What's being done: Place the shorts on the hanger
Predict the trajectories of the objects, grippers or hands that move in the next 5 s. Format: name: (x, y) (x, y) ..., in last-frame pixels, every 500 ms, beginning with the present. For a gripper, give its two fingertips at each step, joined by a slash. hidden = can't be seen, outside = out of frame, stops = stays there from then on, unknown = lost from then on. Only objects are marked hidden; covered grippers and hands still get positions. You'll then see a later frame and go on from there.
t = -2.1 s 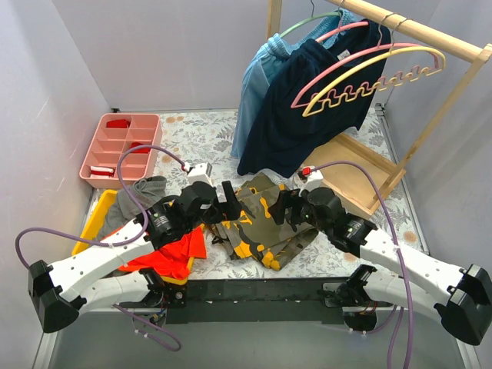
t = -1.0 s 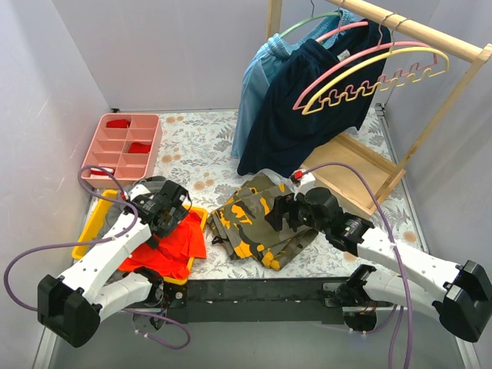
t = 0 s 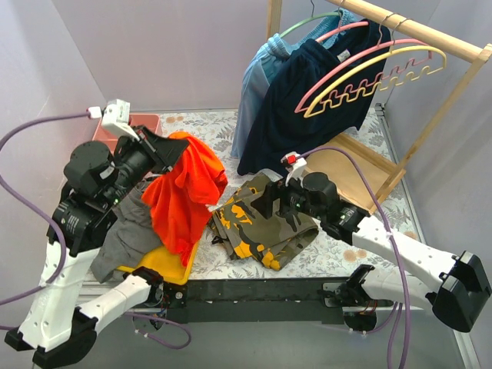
orange shorts: (184, 194) (206, 176) (203, 182) (208, 180) (206, 183) (204, 186) (221, 192) (243, 204) (246, 221) stops
robot's left gripper: (185, 140)/(187, 140) (200, 118)/(202, 118) (203, 120)/(205, 121) (203, 124)/(205, 124) (199, 126)/(201, 127) (200, 125)/(201, 126) (193, 114)/(196, 114) (206, 140)/(211, 138) (174, 180)/(194, 173) (211, 190)/(230, 190) (221, 195)/(239, 199)
robot's right gripper: (252, 202)/(270, 192) (244, 193)/(262, 182) (253, 192)/(272, 182) (240, 197)/(256, 179) (241, 183)/(255, 171) (234, 187)/(247, 174) (275, 162)/(275, 162) (286, 127)/(286, 127) (226, 216)/(238, 208) (255, 210)/(273, 203) (273, 222)/(288, 218)

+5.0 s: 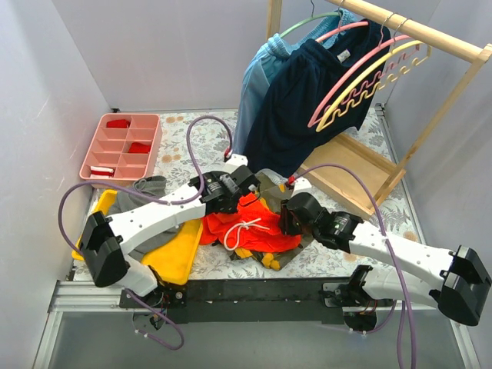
orange shorts: (246, 221) (244, 210) (243, 216) (243, 216) (244, 216) (247, 207) (260, 176) (267, 179) (265, 214) stops
robot's left gripper: (219, 201)/(226, 203) (188, 190)/(191, 189) (194, 200)/(211, 195) (207, 223)/(222, 220) (206, 222)/(223, 218) (207, 227)/(213, 225) (213, 174)/(216, 173) (211, 103)/(214, 103) (215, 211)/(217, 211) (231, 189)/(245, 191) (269, 98)/(284, 105)
robot's right gripper: (279, 223)/(285, 222) (295, 191)/(295, 191) (298, 215)/(298, 215) (294, 212)/(294, 212) (294, 212)/(294, 212) (295, 212)/(295, 212) (306, 170)/(306, 170) (345, 110)/(345, 110) (302, 204)/(302, 204) (299, 205)/(300, 205) (293, 204)/(310, 204)

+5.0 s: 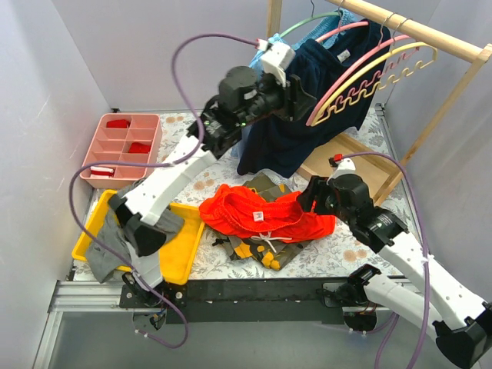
pink hanger: (361, 75) (364, 73) (365, 73) (374, 76) (398, 85) (381, 75) (376, 67) (365, 64) (351, 62) (310, 102) (264, 160)
yellow hanger: (374, 78) (377, 78) (375, 79) (379, 83) (398, 95) (396, 92) (403, 98) (408, 102) stops
robot's left gripper: (303, 92)/(315, 98) (313, 92)/(323, 98) (319, 92)/(328, 97) (335, 100)/(338, 103) (353, 110)/(356, 113) (342, 100)/(346, 103) (334, 85)/(338, 88) (325, 85)/(329, 87) (313, 83)/(317, 85) (258, 133)/(262, 136) (195, 190)/(198, 194)
robot's right gripper: (298, 197)/(314, 197) (306, 196)/(323, 196) (307, 195)/(324, 195) (307, 196)/(325, 196) (309, 196)/(327, 197) (311, 196)/(330, 197) (311, 197)/(330, 197) (310, 198)/(331, 198) (310, 198)/(331, 198) (306, 200)/(327, 198) (305, 209)/(320, 207)

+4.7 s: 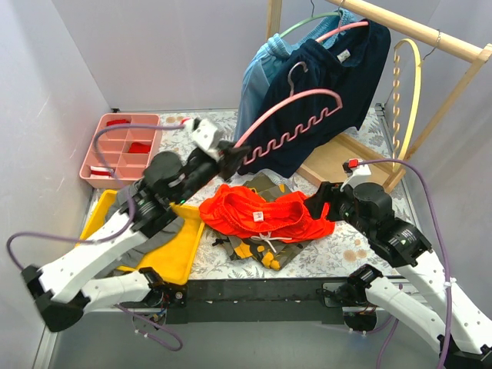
orange shorts: (266, 214) (266, 214) (266, 214) (266, 214) (268, 214) (268, 214) (260, 206) (251, 207) (242, 213) (242, 220) (244, 225)
pink hanger: (288, 124) (253, 177) (235, 203) (230, 208) (228, 212) (231, 215) (223, 200) (217, 197) (212, 198) (233, 200) (248, 201)
yellow hanger: (407, 103) (406, 101) (403, 100) (400, 100) (400, 99) (401, 97) (398, 95) stops
robot's left gripper: (245, 144)/(249, 147) (194, 197)/(198, 200) (193, 217)/(196, 220) (187, 217)/(190, 221) (187, 222)/(190, 225) (185, 225)/(188, 228) (189, 225)/(191, 229) (177, 209)/(180, 213) (139, 215)/(143, 220) (192, 216)/(195, 220) (211, 215)/(214, 217)
robot's right gripper: (305, 201)/(326, 198) (304, 209)/(319, 207) (298, 210)/(312, 208) (298, 212)/(311, 210) (299, 218)/(300, 218) (300, 213)/(300, 213) (278, 190)/(278, 190) (236, 158)/(236, 158) (216, 160)/(216, 160) (263, 183)/(263, 183) (270, 187)/(275, 185)

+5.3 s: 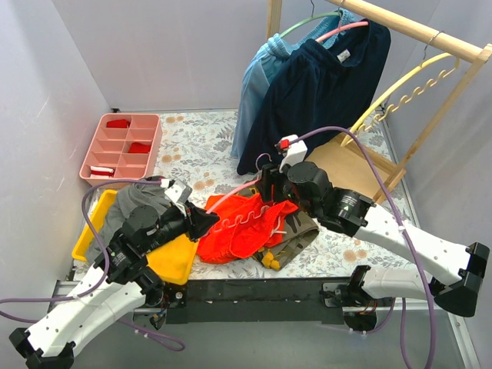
orange shorts: (244, 227) (244, 227) (244, 227) (245, 227) (245, 227) (245, 227) (245, 227) (244, 226) (244, 221) (245, 214) (246, 209)
pink hanger: (251, 202) (252, 207) (254, 210) (252, 220) (254, 223) (257, 225) (255, 225) (252, 222) (246, 209) (241, 200) (241, 196)
robot's left gripper: (217, 214)/(220, 217) (219, 217)/(222, 220) (220, 219)/(223, 221) (206, 205)/(220, 208) (211, 241)/(225, 241) (226, 246)/(241, 248) (232, 247)/(236, 247) (222, 246)/(224, 247) (205, 248)/(207, 248) (195, 243)/(197, 243) (189, 239)/(191, 238)
robot's right gripper: (256, 183)/(273, 177) (247, 177)/(262, 173) (259, 179)/(259, 179) (267, 185)/(267, 185) (269, 189)/(269, 189) (270, 190)/(270, 190) (269, 189)/(269, 189) (264, 184)/(264, 184) (258, 164)/(258, 164) (258, 157)/(258, 157) (263, 152)/(263, 152)

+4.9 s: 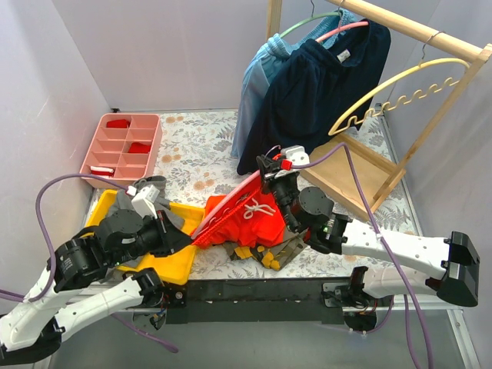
orange shorts: (245, 211) (248, 205) (246, 187) (243, 163) (239, 172) (240, 176) (248, 175) (252, 181) (253, 184) stops
pink hanger: (241, 197) (241, 195) (243, 170) (243, 141) (246, 147) (248, 147) (259, 143) (264, 146) (266, 149) (269, 149) (271, 148)
robot's left gripper: (192, 240)/(193, 239) (185, 234)/(187, 234) (192, 205)/(195, 206) (173, 173)/(175, 173) (201, 158)/(204, 158) (188, 154)/(211, 157) (200, 161)/(226, 177) (214, 170)/(230, 188) (225, 185)/(228, 189) (231, 192)/(234, 195) (233, 185)/(236, 188)
robot's right gripper: (262, 154)/(262, 154) (260, 151)/(260, 151) (245, 133)/(245, 133) (248, 100)/(248, 100) (234, 113)/(234, 113) (234, 119)/(234, 119) (248, 109)/(248, 109) (254, 114)/(254, 114) (257, 118)/(257, 118) (259, 127)/(282, 115) (285, 164)/(311, 149)

